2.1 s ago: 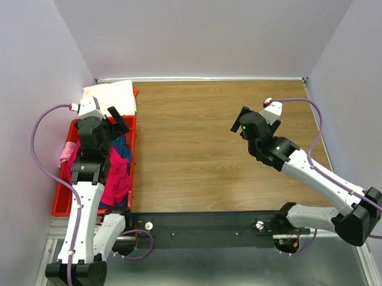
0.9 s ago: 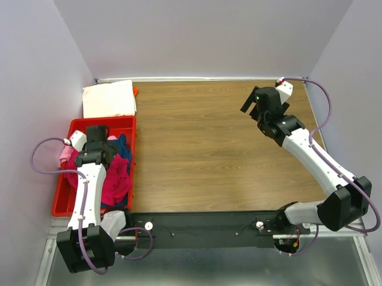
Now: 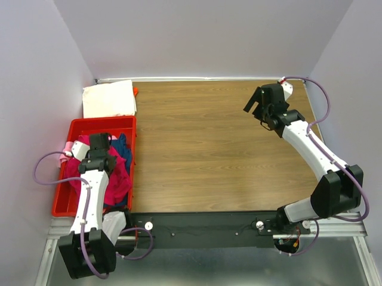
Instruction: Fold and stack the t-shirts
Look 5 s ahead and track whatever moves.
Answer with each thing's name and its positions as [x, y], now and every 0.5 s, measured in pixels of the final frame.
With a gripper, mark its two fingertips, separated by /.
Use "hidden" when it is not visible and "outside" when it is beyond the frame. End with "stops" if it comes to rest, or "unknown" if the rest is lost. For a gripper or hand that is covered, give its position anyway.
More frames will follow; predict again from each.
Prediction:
magenta t-shirt: [100, 170] [100, 160] [127, 111] [226, 82] [233, 142] [233, 142] [233, 142] [233, 142] [233, 142] [233, 139] [221, 137]
robot's left gripper: [109, 165]/[109, 165] [89, 122]/[89, 122] [142, 43]/[142, 43] [183, 43]/[183, 43] [178, 126]/[186, 125] [223, 127]/[229, 131] [234, 149]/[240, 154] [235, 142]/[241, 148] [234, 153]/[238, 156] [216, 141]/[216, 141] [176, 139]/[176, 139]
robot's right gripper: [249, 106]/[266, 116] [250, 102]/[267, 112] [251, 96]/[268, 107] [258, 93]/[275, 104] [260, 114]/[278, 123] [272, 128]/[286, 140] [271, 133]/[284, 145] [270, 133]/[283, 145] [270, 133]/[283, 145] [270, 134]/[279, 141] [270, 129]/[278, 136]

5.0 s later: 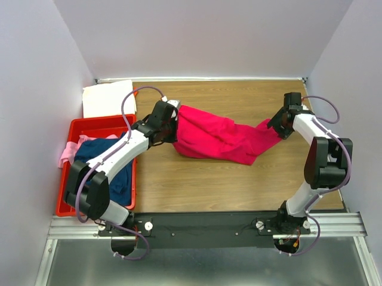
magenta t-shirt: [221, 136] [221, 138] [221, 138] [220, 124] [219, 107] [219, 104] [221, 122] [222, 130] stops
robot's left gripper: [176, 138]/[176, 138] [175, 141]/[175, 141] [176, 137]/[176, 137] [177, 116]/[177, 116] [127, 62]/[127, 62] [119, 66]/[119, 66] [160, 67]/[171, 64] [173, 111]/[184, 111] [194, 138]/[201, 140] [192, 150]/[199, 152] [194, 154]/[199, 155]
robot's right gripper: [270, 128]/[278, 135] [273, 134]/[281, 141] [276, 138]/[282, 143] [279, 133]/[279, 133] [335, 66]/[335, 66] [360, 49]/[360, 49] [308, 117]/[308, 117] [294, 140]/[294, 140] [290, 141]/[290, 141] [288, 144]/[288, 144] [288, 144]/[288, 144]

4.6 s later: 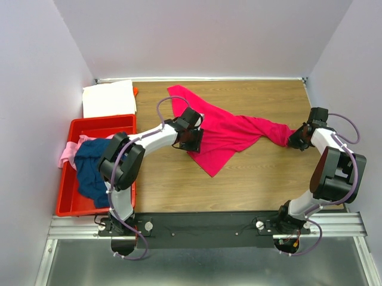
magenta t-shirt: [222, 130] [222, 130] [222, 130] [222, 130] [221, 130] [216, 129] [210, 128] [205, 128] [198, 129] [194, 130] [194, 130]
robot's left gripper: [192, 151]/[199, 152] [194, 154]/[198, 155] [197, 154]/[197, 154] [196, 154]/[197, 154] [196, 154]/[198, 154] [197, 150]/[197, 150] [163, 108]/[163, 108] [154, 109]/[154, 109] [134, 93]/[134, 93] [142, 100]/[142, 100] [147, 102]/[147, 102]
robot's right gripper: [288, 144]/[288, 144] [288, 144]/[288, 144] [288, 144]/[288, 144] [288, 144]/[288, 144] [287, 145]/[287, 145] [287, 145]/[287, 145] [288, 137]/[288, 137] [289, 137]/[289, 137] [292, 127]/[292, 127] [283, 127]/[289, 135] [246, 148]/[256, 149]

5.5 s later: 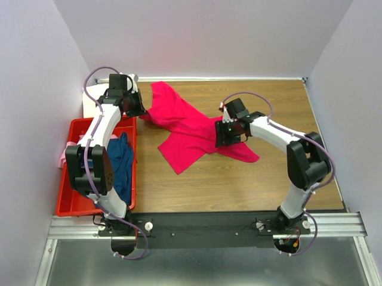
magenta t-shirt: [194, 130] [194, 130] [194, 130] [199, 129] [203, 130] [204, 130] [204, 130] [204, 130] [204, 129] [212, 118] [225, 102]
robot's left gripper: [146, 113]/[146, 113] [146, 114]/[146, 114] [141, 115]/[141, 115] [139, 114]/[139, 114] [146, 109]/[146, 109] [146, 111]/[146, 111] [146, 111]/[146, 111] [146, 111]/[146, 111] [146, 111]/[146, 111] [144, 77]/[144, 77] [131, 25]/[131, 25]
robot's right gripper: [216, 146]/[225, 144] [214, 149]/[217, 149] [222, 132]/[222, 132] [264, 125]/[264, 125] [264, 135]/[274, 140] [255, 159]/[262, 163] [254, 163]/[260, 166] [256, 167]/[261, 169] [255, 166]/[255, 166] [276, 84]/[276, 84] [328, 15]/[328, 15]

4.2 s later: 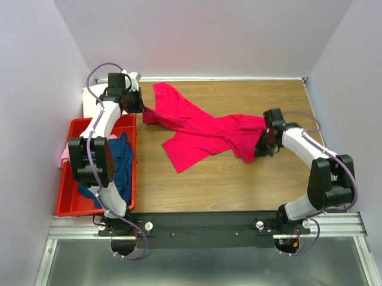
magenta t-shirt: [204, 129] [216, 112] [229, 96] [245, 89] [257, 75] [269, 61] [255, 94] [242, 128] [229, 161] [229, 153] [228, 145]
robot's left gripper: [146, 109]/[146, 109] [141, 50]/[141, 50] [121, 23]/[121, 23] [135, 31]/[135, 31] [159, 38]/[159, 38] [146, 47]/[146, 47] [146, 52]/[146, 52] [160, 89]/[167, 87] [173, 110]/[181, 109] [175, 125]/[183, 124] [176, 111]/[182, 109]
robot's right gripper: [255, 155]/[255, 155] [287, 55]/[287, 55] outside outside [340, 8]/[340, 8] outside outside [288, 63]/[306, 67] [269, 97]/[286, 104] [260, 122]/[275, 130] [254, 109]/[268, 117]

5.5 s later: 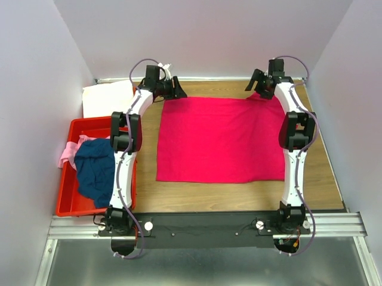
magenta t-shirt: [228, 139] [228, 139] [228, 134] [226, 127] [224, 119] stops
robot's left gripper: [179, 97]/[186, 96] [172, 106]/[179, 106] [170, 132]/[177, 131] [172, 116]/[179, 115] [165, 113]/[173, 113] [151, 146]/[156, 146] [154, 150]/[160, 150] [158, 154]/[163, 154] [163, 155]/[163, 155] [163, 155]/[163, 155] [163, 150]/[163, 150]
robot's right gripper: [246, 90]/[259, 97] [254, 100]/[268, 107] [253, 134]/[267, 141] [250, 120]/[263, 128] [245, 110]/[257, 118] [248, 107]/[260, 115] [251, 117]/[264, 126] [254, 125]/[267, 135] [259, 144]/[272, 154] [264, 151]/[271, 156] [273, 150]/[273, 150]

